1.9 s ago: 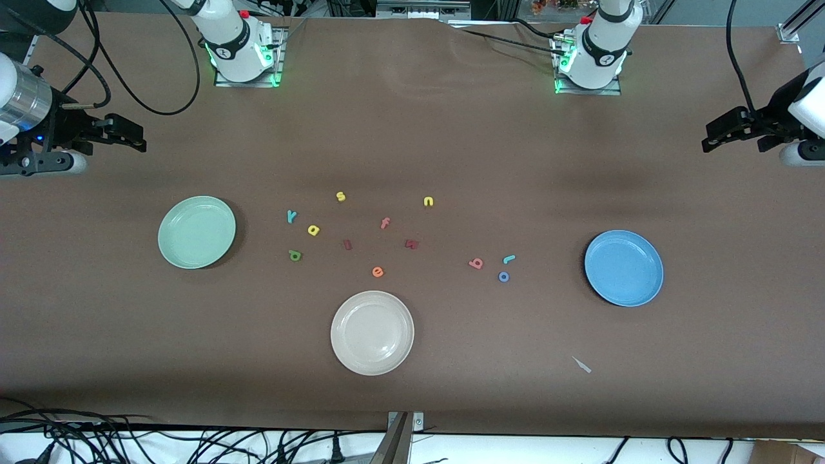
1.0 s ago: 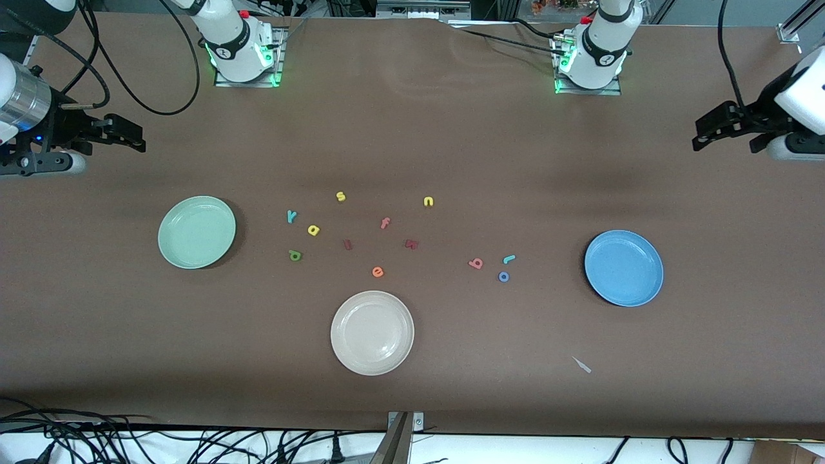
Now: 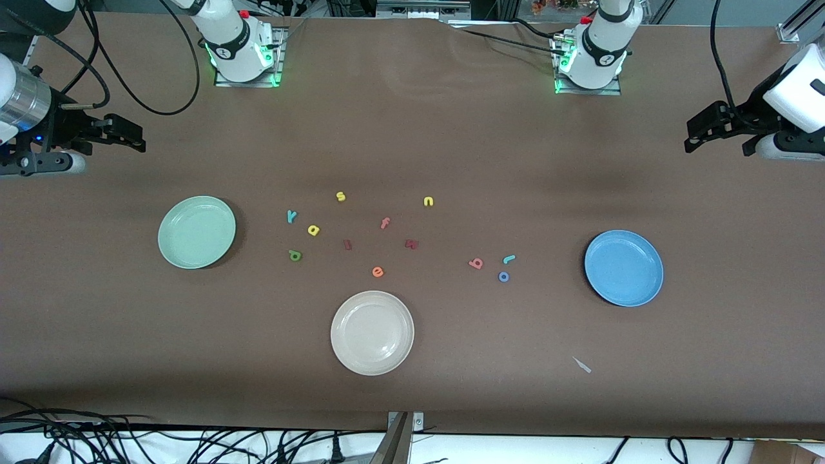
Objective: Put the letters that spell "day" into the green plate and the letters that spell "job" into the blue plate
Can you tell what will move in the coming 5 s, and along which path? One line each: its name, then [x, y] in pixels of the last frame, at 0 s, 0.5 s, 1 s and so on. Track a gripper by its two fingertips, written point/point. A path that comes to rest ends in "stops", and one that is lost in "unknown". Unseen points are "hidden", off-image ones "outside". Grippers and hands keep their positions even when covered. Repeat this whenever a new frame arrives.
robot's left gripper: [688, 147]/[741, 150] [681, 146]/[735, 151] [674, 147]/[728, 152] [677, 148]/[731, 153] [679, 149]/[733, 154] [683, 150]/[737, 155] [684, 150]/[738, 155] [680, 152]/[734, 157] [684, 175]/[737, 178] stops

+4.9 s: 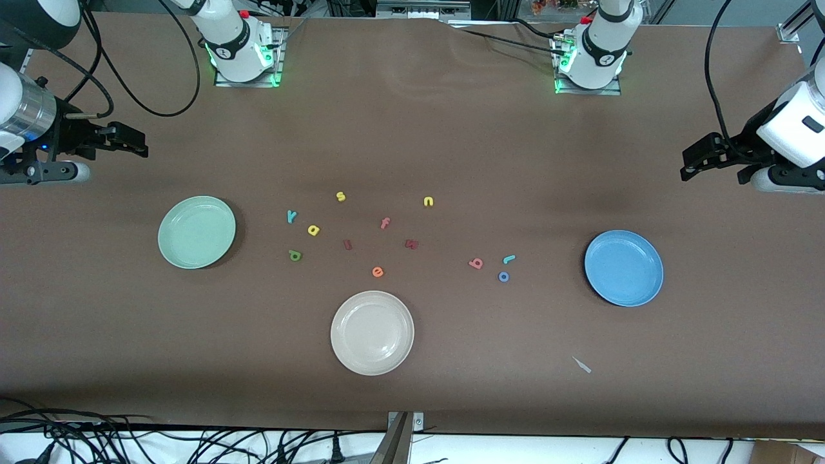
robot's right gripper: [97, 156]/[145, 153] [114, 171]/[160, 167] [141, 172]/[185, 169] [208, 184]/[248, 186] [243, 196]/[279, 199] [262, 203]/[295, 205] [269, 211]/[302, 212] [274, 215]/[305, 216] [279, 216]/[303, 216] [284, 216]/[299, 216] [287, 216]/[295, 216]

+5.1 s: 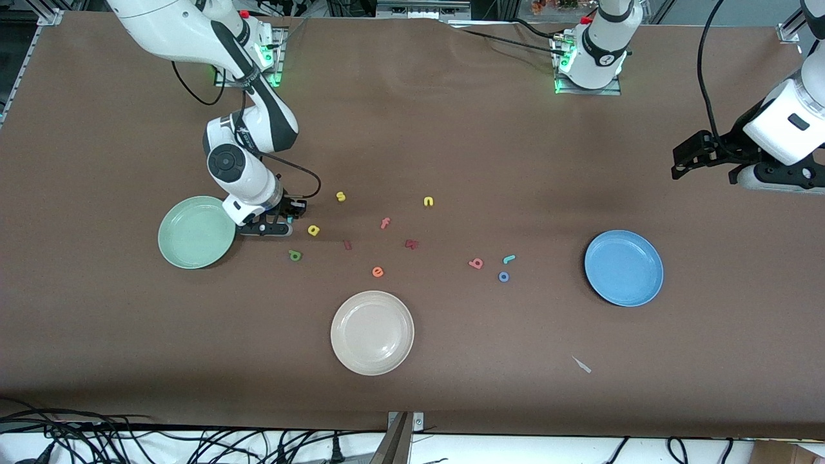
teal letter y: [291, 217] [286, 217] [278, 219] [237, 231] [201, 241] hidden hidden hidden [201, 241] stops
robot's left gripper: [675, 174]/[728, 178] [673, 173]/[725, 178] [678, 175]/[730, 179] [615, 201]/[661, 209] [521, 231]/[559, 243] [501, 237]/[533, 248] [496, 250]/[527, 261] [498, 253]/[527, 263] [502, 259]/[513, 263] [520, 269]/[525, 270] [617, 270]/[623, 272]
robot's right gripper: [287, 216]/[295, 216] [283, 217]/[292, 217] [261, 224]/[271, 225] [216, 231]/[226, 232] [186, 235]/[203, 237] [186, 239]/[221, 239] [217, 236]/[252, 238] [243, 237]/[277, 241] [263, 248]/[296, 252] [269, 250]/[303, 254] [269, 250]/[303, 254]

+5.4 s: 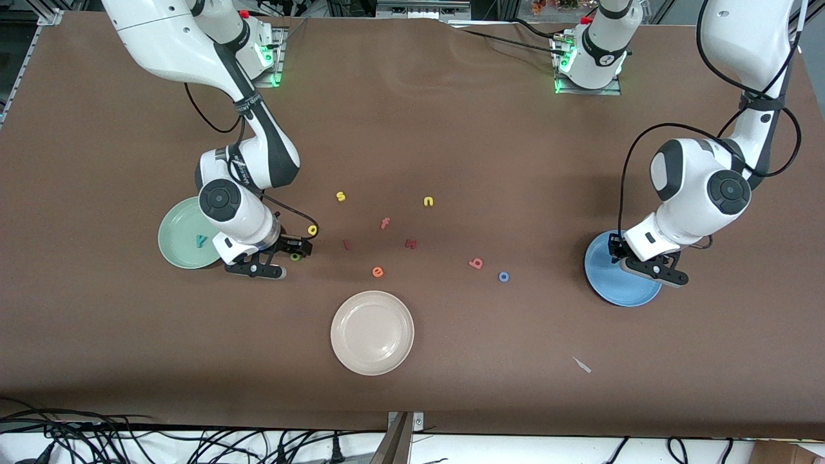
green letter: [295, 255] [295, 255] [295, 255] [295, 255] [295, 255] [295, 255] [295, 255] [294, 255] [292, 254] [267, 242] [228, 230]
blue letter o: [504, 276] [504, 276] [504, 276] hidden hidden hidden hidden hidden hidden [611, 273] [611, 273]
robot's left gripper: [614, 258]/[623, 262] [595, 254]/[623, 264] [529, 258]/[557, 268] [493, 266]/[521, 273] [493, 269]/[519, 276] [494, 273]/[514, 278] [501, 278]/[510, 280] [565, 292]/[576, 294] [626, 272]/[637, 275] [612, 264]/[634, 271] [582, 265]/[604, 274]
robot's right gripper: [269, 250]/[303, 254] [272, 248]/[305, 252] [275, 247]/[307, 251] [278, 248]/[307, 251] [279, 249]/[306, 251] [284, 251]/[303, 252] [287, 251]/[301, 253] [288, 253]/[300, 254] [286, 251]/[298, 252] [258, 241]/[272, 241] [225, 221]/[238, 220]

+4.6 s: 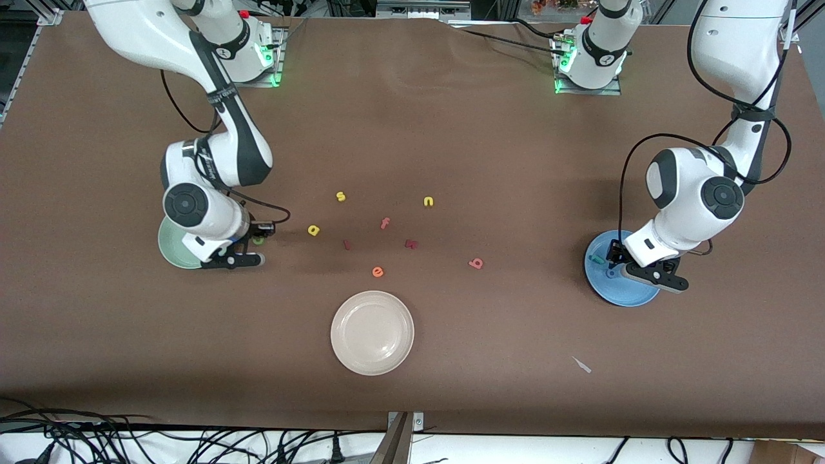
green letter: [258, 238] [217, 227] [207, 224] hidden [209, 224] stops
pinkish-red letter b: [476, 263] [476, 263] hidden hidden hidden hidden hidden [482, 278] [482, 278] hidden hidden
robot's left gripper: [611, 264]/[633, 271] [560, 264]/[584, 273] [472, 252]/[498, 258] [464, 257]/[491, 264] [465, 256]/[491, 262] [469, 258]/[486, 263] [478, 265]/[486, 266] [550, 276]/[562, 279] [508, 265]/[528, 268] [473, 276]/[494, 278] [470, 279]/[490, 281]
robot's right gripper: [251, 235]/[264, 235] [212, 220]/[225, 218] [184, 221]/[209, 216] [216, 223]/[250, 221] [259, 221]/[292, 224] [294, 224]/[326, 231] [298, 227]/[329, 235] [303, 230]/[323, 235] stops

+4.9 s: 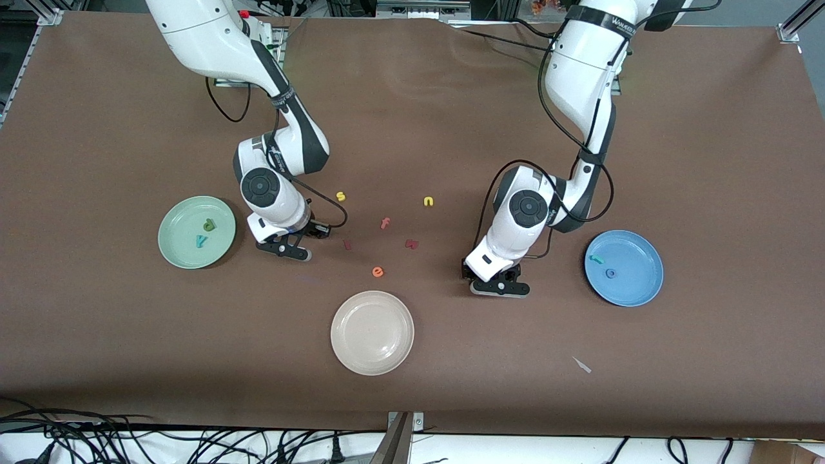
yellow letter: [313, 229] hidden hidden hidden hidden [224, 229] stops
robot's left gripper: [471, 279]/[491, 281] [470, 278]/[489, 280] [476, 281]/[486, 282] [495, 287]/[505, 287] [589, 285]/[601, 287] [611, 270]/[630, 274] [629, 248]/[664, 253] [662, 230]/[705, 240] [694, 165]/[744, 179] [700, 144]/[751, 155] [703, 135]/[754, 141]
robot's right gripper: [308, 233]/[318, 235] [302, 235]/[312, 237] [258, 233]/[268, 234] [206, 227]/[217, 227] [193, 226]/[212, 225] [192, 221]/[230, 216] [197, 201]/[237, 195] [201, 183]/[245, 174] [119, 156]/[171, 150] [96, 165]/[147, 163] [97, 165]/[147, 164]

